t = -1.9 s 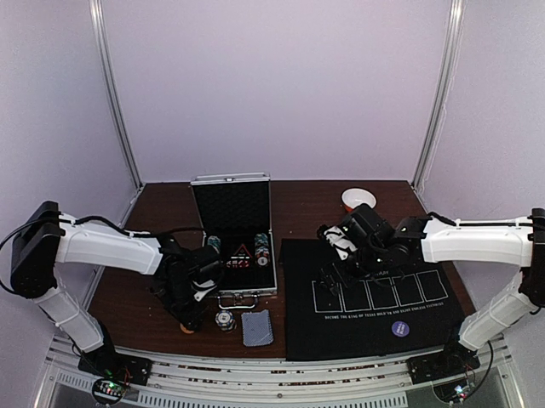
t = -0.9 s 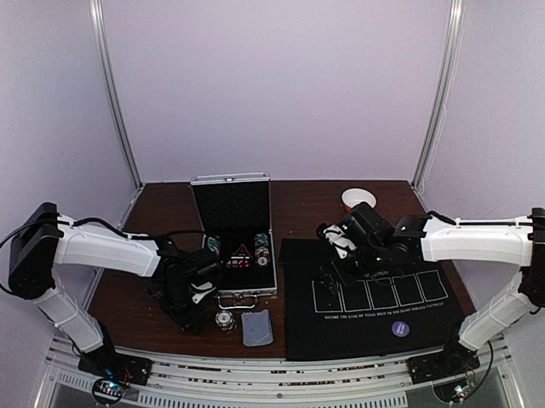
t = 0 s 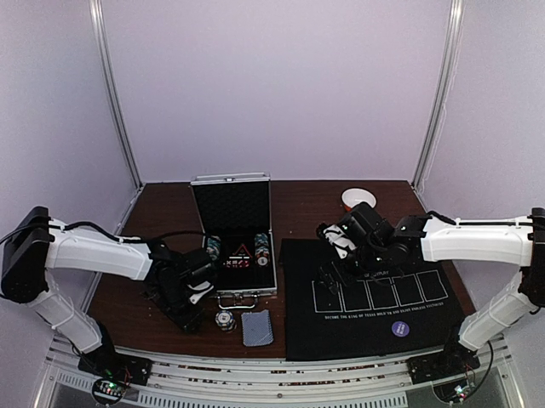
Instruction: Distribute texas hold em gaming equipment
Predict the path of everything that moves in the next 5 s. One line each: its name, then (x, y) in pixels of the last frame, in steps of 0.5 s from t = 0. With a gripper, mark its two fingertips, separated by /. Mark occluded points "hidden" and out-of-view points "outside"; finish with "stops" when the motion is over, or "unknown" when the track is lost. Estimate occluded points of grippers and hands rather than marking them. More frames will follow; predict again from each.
left gripper: (190, 331)/(198, 328) (192, 341)/(200, 337) (194, 357)/(206, 352) (196, 363)/(209, 359) (199, 368)/(214, 363) (197, 372)/(213, 367) (197, 358)/(206, 351) (175, 344)/(185, 334) (180, 344)/(191, 335) (186, 346)/(199, 336) (187, 340)/(199, 332)
right gripper: (317, 280)/(333, 294) (316, 280)/(332, 294) (313, 279)/(330, 292) (307, 292)/(323, 309) (304, 300)/(320, 315) (303, 304)/(319, 320) (289, 316)/(303, 333) (219, 347)/(235, 360) (207, 350)/(222, 364) (208, 350)/(223, 363) (206, 345)/(218, 359)

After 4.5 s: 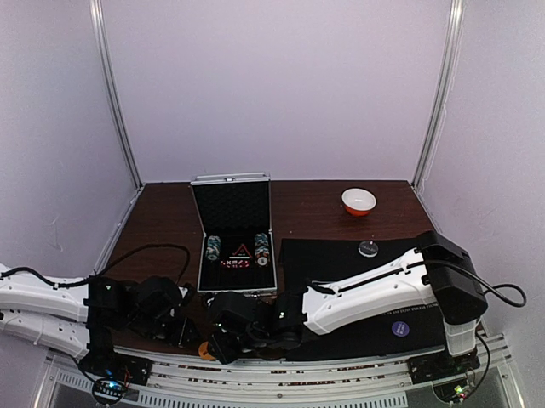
left gripper: (186, 346)/(199, 337) (187, 339)/(199, 331) (189, 340)/(201, 333) (190, 343)/(202, 336) (190, 346)/(201, 340) (192, 351)/(201, 346) (195, 355)/(203, 351) stops
right gripper: (209, 350)/(223, 363) (206, 344)/(217, 359) (205, 341)/(214, 357) (203, 343)/(212, 361) (203, 346)/(211, 364) (204, 348)/(212, 365) (208, 352)/(214, 368) (210, 357)/(217, 371) (206, 358)/(214, 371) (206, 359)/(214, 371) (206, 352)/(216, 365)

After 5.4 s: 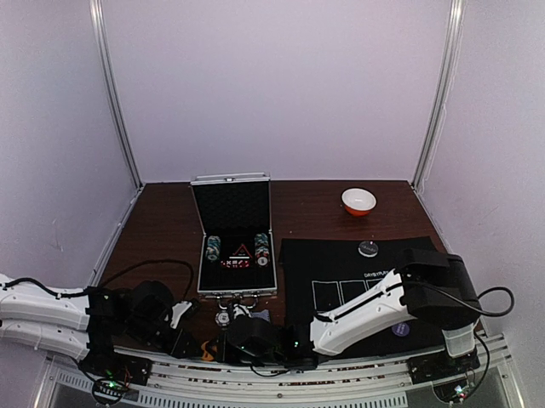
orange big blind button: (209, 350) (209, 351) (211, 350) (249, 302) (287, 270) (290, 299) (293, 327) (294, 337) (297, 337) stops
left gripper: (194, 357)/(203, 352) (194, 358)/(203, 353) (191, 356)/(201, 350) (193, 323)/(206, 309) (197, 286)/(210, 266) (194, 272)/(206, 251) (191, 258)/(203, 236) (190, 257)/(202, 234) (190, 258)/(202, 234) (190, 259)/(203, 235) (185, 257)/(198, 233)
right gripper: (206, 346)/(216, 360) (205, 347)/(214, 359) (207, 346)/(215, 357) (248, 297)/(254, 306) (287, 264)/(291, 271) (289, 293)/(294, 299) (292, 322)/(297, 327) (291, 332)/(297, 337) (294, 329)/(301, 335) (288, 313)/(302, 322) (249, 307)/(264, 322)

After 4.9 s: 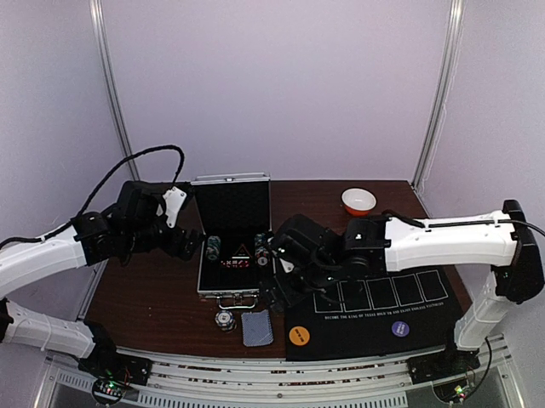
left gripper: (189, 259)/(203, 235) (174, 250)/(182, 227) (175, 251)/(184, 229) stops
right gripper: (264, 299)/(278, 314) (199, 330)/(219, 347) (203, 329)/(223, 345) (208, 326)/(226, 343) (208, 324)/(227, 341) (250, 325)/(265, 340) (305, 327)/(315, 340) (361, 329)/(365, 339) (374, 332)/(377, 342) (371, 332)/(374, 343) (370, 331)/(373, 344)

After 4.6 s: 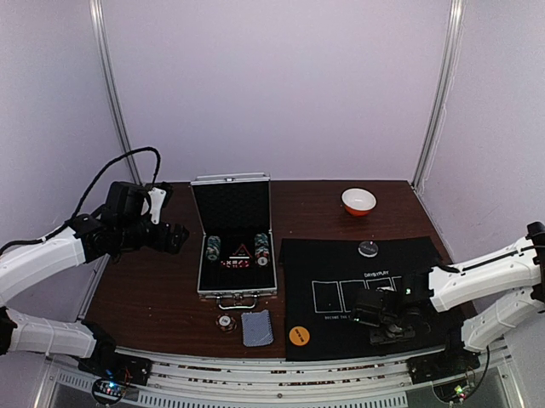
right gripper: (370, 331)/(373, 343) (365, 330)/(368, 344) (267, 323)/(277, 340) (196, 333)/(219, 350) (198, 326)/(219, 343) (205, 330)/(226, 345) (206, 330)/(226, 345) (201, 327)/(219, 343) (210, 321)/(228, 337) (280, 332)/(295, 346) (307, 345)/(320, 357)

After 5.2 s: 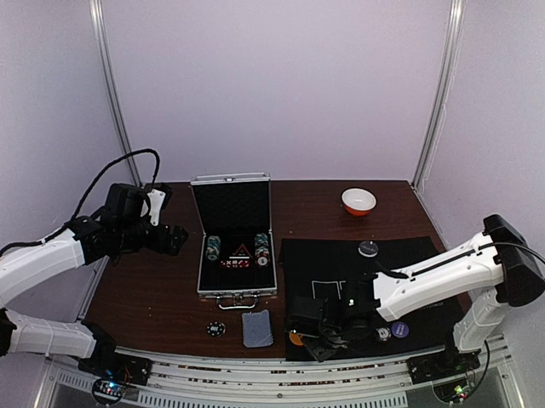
right gripper: (307, 348)/(320, 360) (307, 349)/(320, 363) (307, 350)/(320, 364) (306, 350)/(320, 364) (305, 350)/(320, 364) (299, 350)/(316, 367) (287, 344)/(306, 365) (284, 328)/(303, 347) (289, 323)/(306, 341) (281, 320)/(297, 339) (267, 312)/(281, 330)

